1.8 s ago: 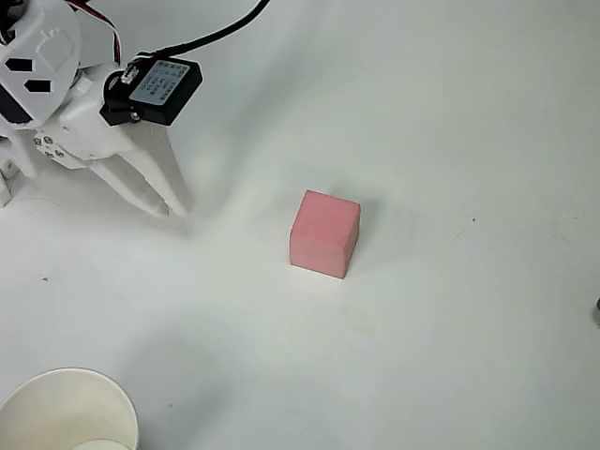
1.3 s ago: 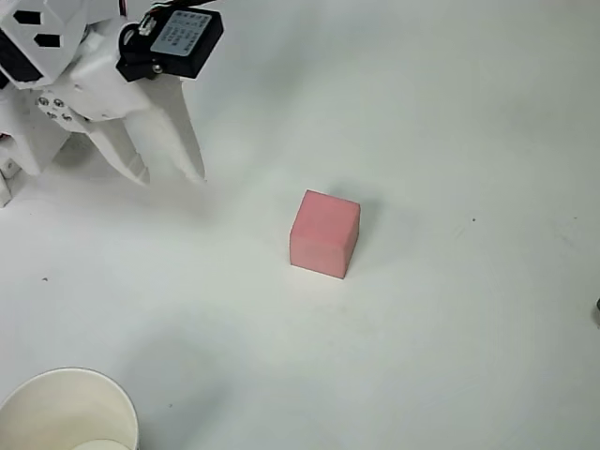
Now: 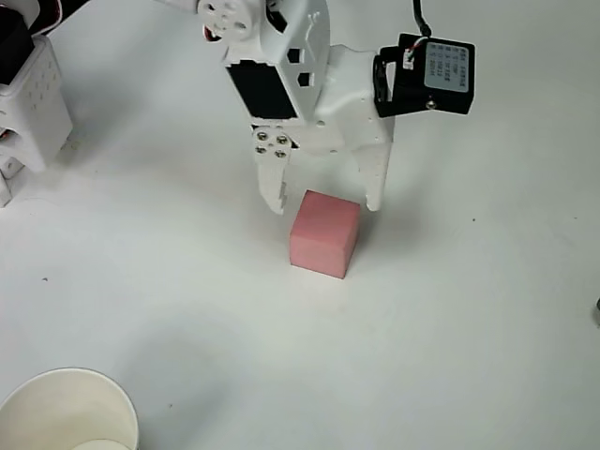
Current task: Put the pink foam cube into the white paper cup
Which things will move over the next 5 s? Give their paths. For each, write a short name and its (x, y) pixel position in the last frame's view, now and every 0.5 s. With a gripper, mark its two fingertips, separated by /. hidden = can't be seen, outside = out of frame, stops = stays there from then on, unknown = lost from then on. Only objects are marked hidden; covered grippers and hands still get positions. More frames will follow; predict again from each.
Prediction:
gripper: (370, 211)/(295, 209) (389, 197)/(312, 192) (377, 189)/(300, 179) (373, 195)/(297, 182) (359, 207)/(286, 189) (358, 217)/(286, 200) (363, 217)/(290, 201) (368, 206)/(293, 191) (360, 219)/(288, 202) (348, 233)/(282, 214) (340, 236)/(304, 224)

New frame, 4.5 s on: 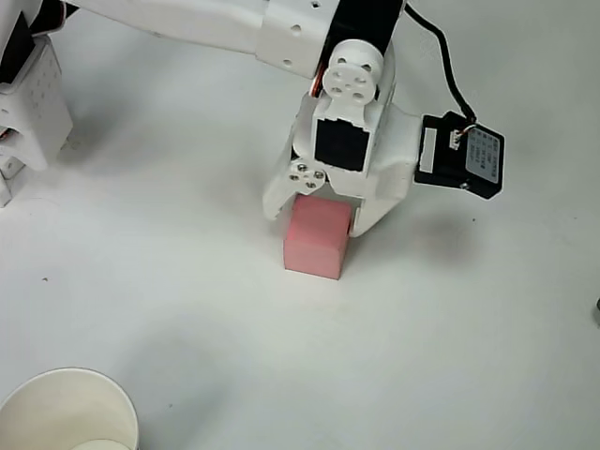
pink foam cube: (318, 236) (319, 236) (314, 234) (278, 259) (238, 278) (188, 279) (153, 302) (124, 337) (94, 372) (67, 403) (49, 416)
gripper: (348, 233)/(282, 214) (340, 236)/(304, 224) (338, 231)/(298, 218) (329, 261)/(285, 249) (278, 281)/(233, 267) (238, 277)/(194, 263) (192, 303)/(150, 285) (125, 344)/(84, 322) (108, 369)/(68, 345) (119, 392)/(78, 368) (95, 405)/(55, 380)

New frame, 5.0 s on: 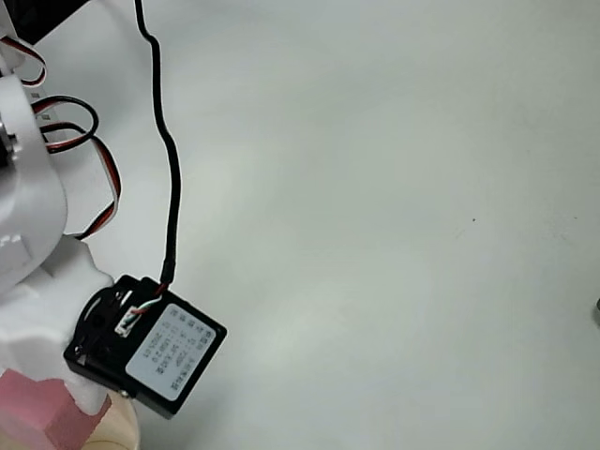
pink foam cube: (49, 416) (67, 444) (78, 448) stops
gripper: (95, 405)/(55, 380) (99, 414)/(24, 371) (166, 361)/(82, 334) (190, 151)/(187, 150) (125, 123)/(125, 123) (163, 168)/(163, 168) (196, 187)/(196, 187) (216, 215)/(216, 215) (197, 242)/(197, 242) (150, 236)/(149, 236) (151, 234)/(151, 234)

